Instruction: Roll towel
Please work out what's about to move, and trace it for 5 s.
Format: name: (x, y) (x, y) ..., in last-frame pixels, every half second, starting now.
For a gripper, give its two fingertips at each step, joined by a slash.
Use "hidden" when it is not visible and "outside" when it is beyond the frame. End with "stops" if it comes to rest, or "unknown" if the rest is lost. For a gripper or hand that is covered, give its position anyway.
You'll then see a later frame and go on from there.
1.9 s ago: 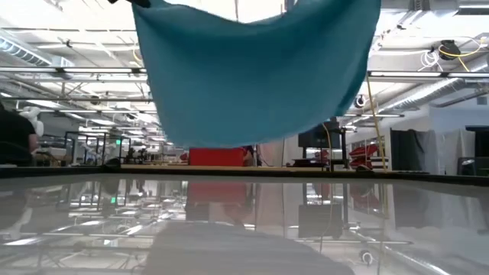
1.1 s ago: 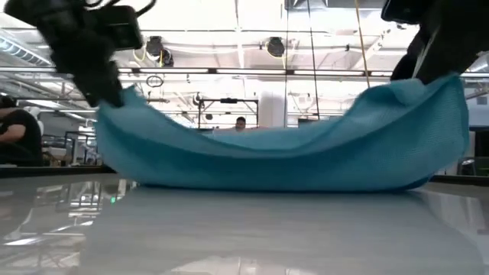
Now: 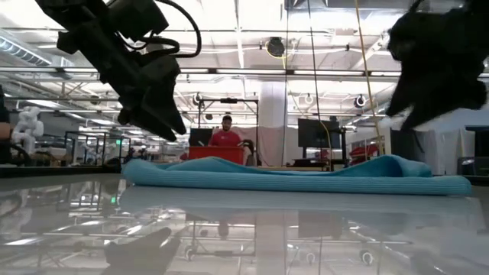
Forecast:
robot's left gripper: (176, 138)/(186, 130) (180, 135)/(181, 125) (156, 158)/(148, 151) (147, 194)/(141, 191) (146, 195)/(140, 192) (168, 164)/(164, 157) (190, 165)/(190, 164) (175, 179)/(177, 177) (182, 172)/(184, 173) (174, 173)/(178, 173) (233, 121)/(235, 114)
robot's right gripper: (387, 109)/(398, 124) (386, 126)/(383, 130) (385, 171)/(381, 169) (379, 153)/(379, 153) (377, 140)/(380, 144) (376, 122)/(377, 130) (372, 161)/(373, 165) (392, 192)/(393, 194) (393, 191)/(394, 194) (392, 188)/(394, 192) (385, 141)/(388, 143)

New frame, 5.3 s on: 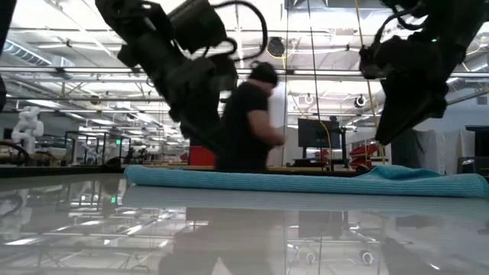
blue towel: (304, 182) (305, 183) (304, 183) (304, 183) (304, 183) (297, 182) (289, 182) (281, 181) stops
robot's left gripper: (229, 156)/(231, 150) (217, 189)/(218, 186) (208, 194)/(207, 192) (208, 194)/(207, 193) (207, 195)/(206, 194) (198, 198)/(193, 199) (224, 133)/(223, 128) outside outside stops
robot's right gripper: (376, 142)/(380, 145) (409, 183)/(411, 181) (395, 149)/(398, 150) (363, 165)/(366, 168) (421, 183)/(422, 182) (421, 155)/(423, 156) (391, 99)/(392, 106) (387, 88)/(388, 96) (379, 79)/(379, 88) (364, 52)/(363, 64) (373, 38)/(372, 51)

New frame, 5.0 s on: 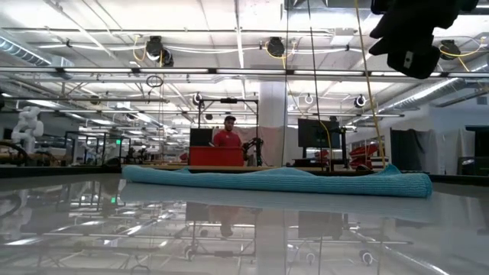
blue towel: (278, 181) (278, 181) (278, 181) (278, 181) (278, 181) (278, 181) (295, 182) (295, 183) (287, 183) (287, 183) (280, 185)
robot's left gripper: outside outside outside outside (222, 2)/outside (212, 138)/(212, 134) (209, 179)/(207, 183) (227, 160)/(223, 165) (263, 109)/(260, 106) (238, 188)/(230, 189) (211, 201)/(194, 201)
robot's right gripper: (373, 38)/(372, 51) (376, 42)/(374, 55) (375, 86)/(372, 95) (385, 93)/(381, 102) (379, 117)/(375, 124) (378, 174)/(379, 175) (381, 190)/(384, 195) (331, 131)/(337, 152) (312, 108)/(316, 114) (282, 124)/(288, 126) (271, 168)/(276, 168)

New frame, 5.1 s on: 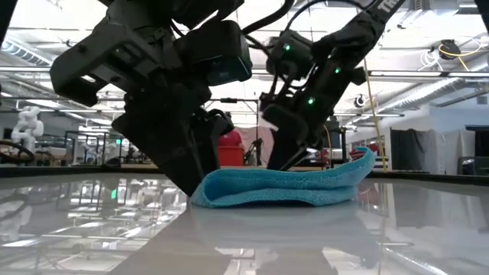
blue towel: (278, 186) (254, 185) (241, 183) stops
robot's left gripper: (207, 202)/(189, 203) (180, 205)/(154, 205) (212, 127)/(198, 120) (181, 113)/(148, 107) (181, 99)/(150, 87) (184, 99)/(152, 87) (184, 99)/(152, 87) (216, 72)/(194, 55) (212, 87)/(188, 76) (195, 193)/(162, 208) (194, 151)/(155, 155)
robot's right gripper: (267, 173)/(273, 174) (275, 173)/(280, 173) (289, 94)/(286, 99) (361, 121)/(336, 121) (350, 154)/(325, 146) (334, 191)/(311, 178) (323, 185)/(311, 178) (319, 181)/(309, 176) (332, 185)/(320, 180) (332, 188)/(322, 185) (333, 194)/(333, 194)

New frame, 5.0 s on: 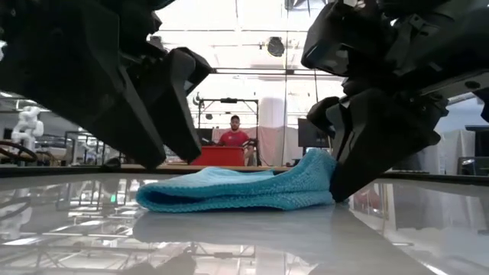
blue towel: (241, 187) (244, 187) (246, 183) (279, 176) (303, 168) (301, 166) (289, 175) (276, 186) (252, 190) (239, 182) (241, 184)
robot's left gripper: (195, 153)/(158, 157) (182, 180)/(120, 204) (173, 180)/(169, 181) (198, 177)/(198, 177) (215, 154)/(215, 153) (215, 147)/(215, 143) (192, 110)/(175, 43) (276, 173)/(283, 160) (283, 196)/(289, 187) (270, 203)/(278, 197) (271, 202)/(279, 197)
robot's right gripper: (333, 194)/(332, 194) (331, 195)/(331, 195) (328, 194)/(328, 194) (368, 197)/(368, 197) (384, 132)/(374, 145) (467, 160)/(432, 171) (445, 199)/(433, 202) (381, 212)/(378, 215) (315, 190)/(316, 198) (303, 152)/(303, 167) (282, 135)/(282, 154)

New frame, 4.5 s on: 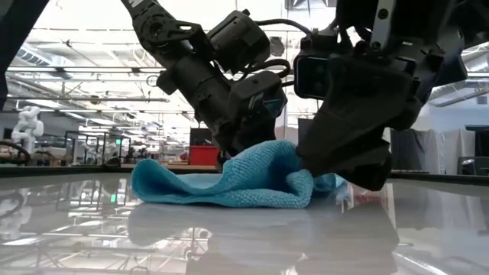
blue towel: (238, 181) (241, 184) (255, 183) (254, 183) (254, 182) (257, 179) (260, 176) (254, 180) (248, 186) (259, 189) (274, 185)
robot's left gripper: (271, 203)/(278, 197) (271, 202)/(279, 197) (274, 198)/(283, 191) (275, 199)/(284, 191) (279, 196)/(288, 188) (282, 192)/(291, 184) (282, 190)/(292, 182) (286, 189)/(295, 177) (282, 149)/(284, 137) (244, 183)/(240, 178) (247, 185)/(247, 183)
robot's right gripper: (302, 153)/(302, 167) (280, 136)/(281, 154) (346, 187)/(345, 199) (346, 184)/(349, 201) (296, 185)/(303, 197) (252, 124)/(253, 128) (268, 122)/(272, 139) (377, 172)/(374, 185) (368, 122)/(368, 130) (321, 167)/(323, 171) (322, 187)/(324, 187)

